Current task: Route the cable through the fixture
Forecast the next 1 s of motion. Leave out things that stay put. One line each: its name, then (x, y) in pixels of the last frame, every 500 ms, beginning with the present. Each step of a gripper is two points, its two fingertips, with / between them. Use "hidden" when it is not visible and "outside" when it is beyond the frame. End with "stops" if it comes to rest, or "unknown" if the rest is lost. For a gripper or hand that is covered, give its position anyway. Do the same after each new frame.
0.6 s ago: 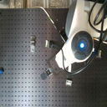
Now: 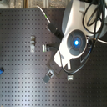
white cable with colored tape: (66, 45) (61, 46) (57, 47)
robot's right gripper: (65, 48)/(66, 47) (58, 46)/(59, 45) (55, 45)/(55, 44)

